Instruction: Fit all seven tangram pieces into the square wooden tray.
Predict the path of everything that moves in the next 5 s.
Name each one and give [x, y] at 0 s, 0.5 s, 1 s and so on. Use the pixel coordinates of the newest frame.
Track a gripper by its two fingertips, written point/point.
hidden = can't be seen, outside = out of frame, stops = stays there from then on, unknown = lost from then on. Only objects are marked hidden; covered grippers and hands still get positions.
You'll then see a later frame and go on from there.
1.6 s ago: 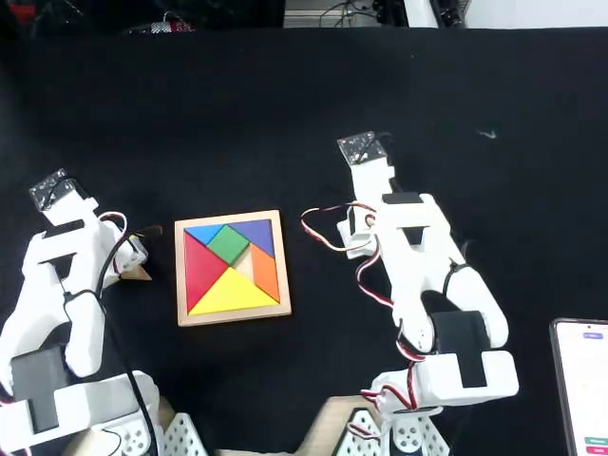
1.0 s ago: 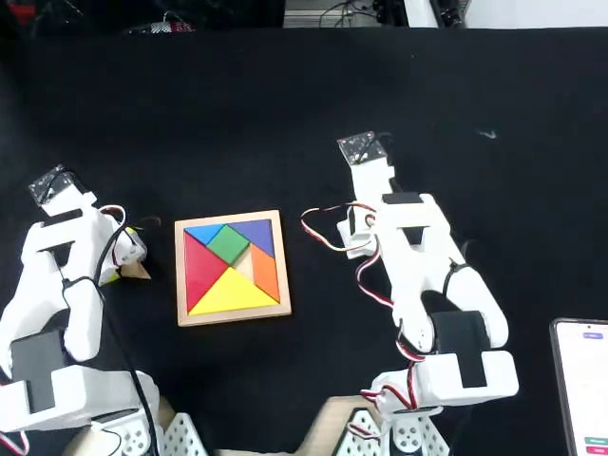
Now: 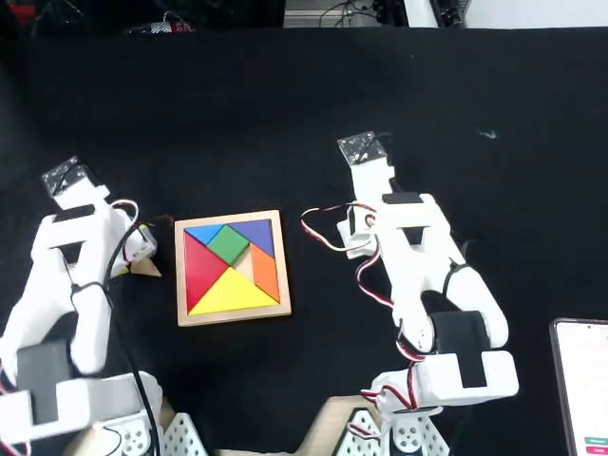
small brown triangle piece: [143, 267] [145, 267] [145, 267] hidden hidden hidden [244, 258] [247, 258] stops
left gripper: [127, 270]/[144, 256] [129, 271]/[146, 258] [140, 269]/[157, 257] [165, 261]/[183, 253] [189, 254]/[208, 249] [214, 252]/[233, 249] [230, 255]/[249, 253] [230, 253]/[250, 250] [224, 243]/[251, 235] [218, 230]/[254, 216] [218, 230]/[254, 216]

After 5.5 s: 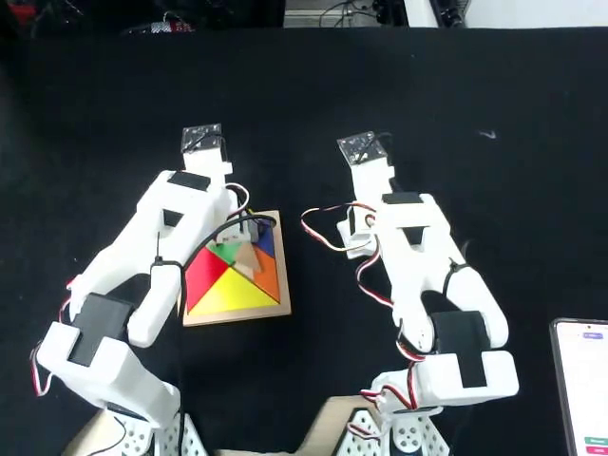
left gripper: [219, 238]/[248, 230] [225, 251]/[255, 243] [223, 250]/[255, 242] [213, 247]/[244, 238] [202, 243]/[234, 234] [207, 247]/[232, 242] [196, 220]/[227, 213] [130, 195]/[156, 185] [63, 202]/[77, 201] [86, 216]/[98, 216] [119, 244]/[130, 243]
right gripper: [363, 234]/[373, 231] [363, 234]/[373, 231] [363, 234]/[373, 231] [363, 234]/[373, 231] [363, 234]/[373, 231] [363, 234]/[373, 231] [363, 234]/[373, 231] [389, 212]/[399, 210] [414, 197]/[426, 196] [417, 222]/[428, 221] [389, 225]/[399, 223]

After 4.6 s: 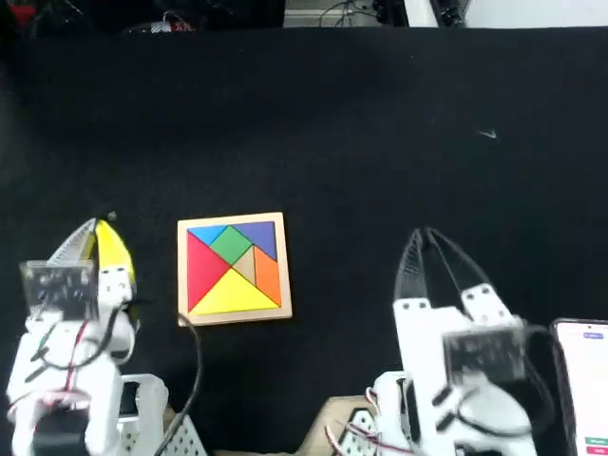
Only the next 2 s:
left gripper: [95, 219]/[106, 219] [125, 250]/[136, 249] [136, 288]/[146, 287] [139, 306]/[148, 306] [139, 306]/[148, 306]
right gripper: [417, 229]/[427, 228] [382, 223]/[392, 222] [369, 273]/[379, 270] [371, 300]/[380, 297] [371, 300]/[380, 297]

